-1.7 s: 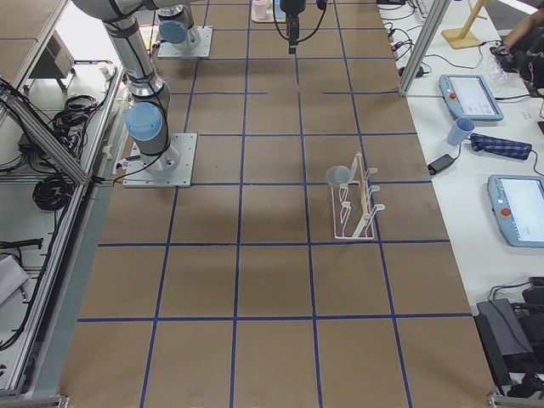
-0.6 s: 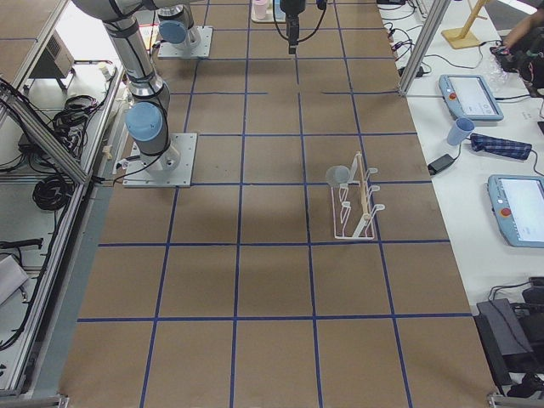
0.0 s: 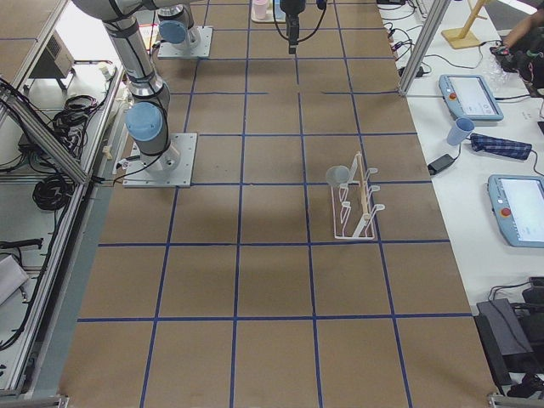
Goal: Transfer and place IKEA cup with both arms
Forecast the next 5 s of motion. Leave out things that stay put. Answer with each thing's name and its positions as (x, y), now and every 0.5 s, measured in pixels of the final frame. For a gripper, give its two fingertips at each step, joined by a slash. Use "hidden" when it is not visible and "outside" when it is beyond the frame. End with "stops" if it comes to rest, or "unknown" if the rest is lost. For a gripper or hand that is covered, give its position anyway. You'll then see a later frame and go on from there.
robot's right gripper: (290, 37)/(292, 53) (290, 37)/(292, 53) (290, 37)/(292, 53) (290, 37)/(292, 53) (290, 37)/(292, 53) (290, 37)/(293, 53) (290, 37)/(293, 53) (290, 37)/(292, 53) (290, 37)/(293, 53) (292, 38)/(294, 54) (303, 50)/(305, 68)

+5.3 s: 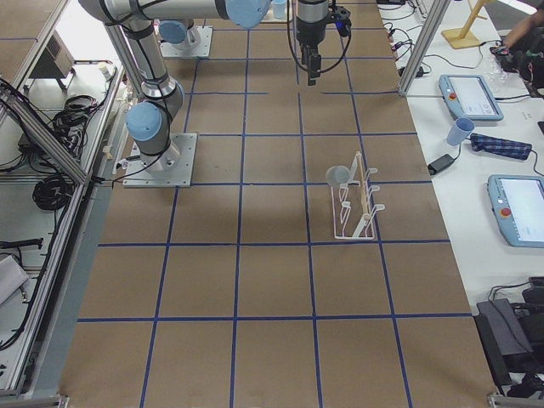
robot's right gripper: (306, 65)/(312, 85) (307, 93)/(321, 113) (315, 122)/(334, 140) (320, 144)/(342, 159) (321, 154)/(344, 166) (323, 159)/(346, 171) (324, 163)/(347, 175) (327, 166)/(349, 178) stops

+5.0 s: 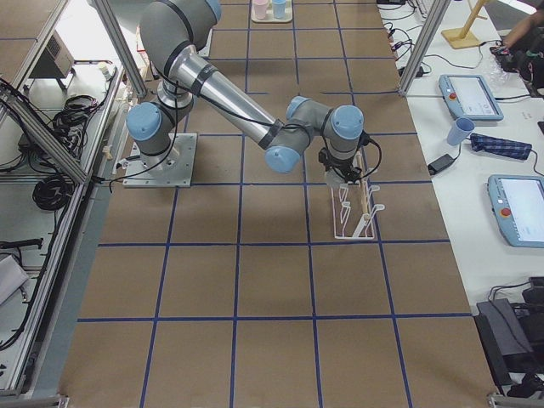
pale grey cup: (337, 177) (338, 172) (340, 168) (331, 150) (316, 126) (302, 102) (304, 65) (309, 28) (307, 18) (305, 7) (302, 5)
robot's left gripper: outside outside outside outside outside outside outside (299, 3)/outside (301, 14)/outside (305, 16)/outside (304, 20)/outside
robot's right gripper: (328, 169)/(348, 181) (330, 171)/(346, 180) (332, 168)/(348, 177) (328, 153)/(345, 164) (313, 134)/(330, 146) (296, 96)/(310, 111) (293, 57)/(303, 74) (304, 26)/(309, 45) (305, 3)/(308, 22) outside/(302, 18) outside/(299, 17)

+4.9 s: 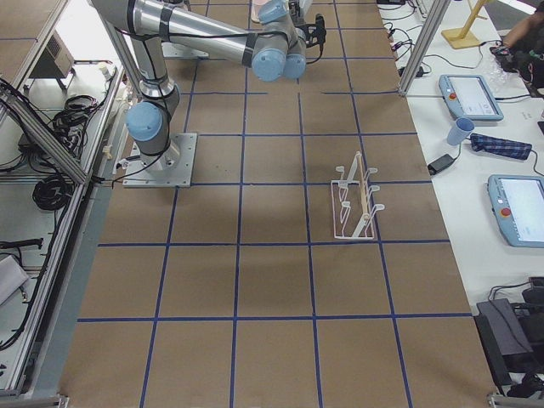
robot's left gripper: (304, 19)/outside (302, 21)/(307, 3) (300, 20)/(304, 5) (299, 20)/(302, 9) (295, 18)/(298, 9) (296, 13)/(297, 11) (297, 12)/(297, 11) (297, 10)/(297, 9) (298, 9)/(298, 8) (301, 10)/(302, 9) (300, 14)/(300, 14)

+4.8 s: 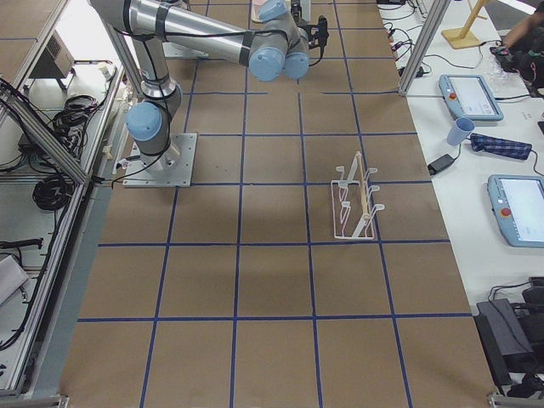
robot's left gripper: (301, 13)/(302, 13) (297, 9)/(297, 9) outside outside outside outside outside outside stops
robot's right gripper: outside/(298, 24) outside/(297, 25) (296, 3)/(295, 29) (291, 6)/(290, 33) (287, 16)/(286, 44) (283, 30)/(282, 56) (283, 49)/(283, 71) (286, 56)/(286, 73) (294, 52)/(294, 68) (297, 50)/(298, 67) (298, 49)/(298, 66)

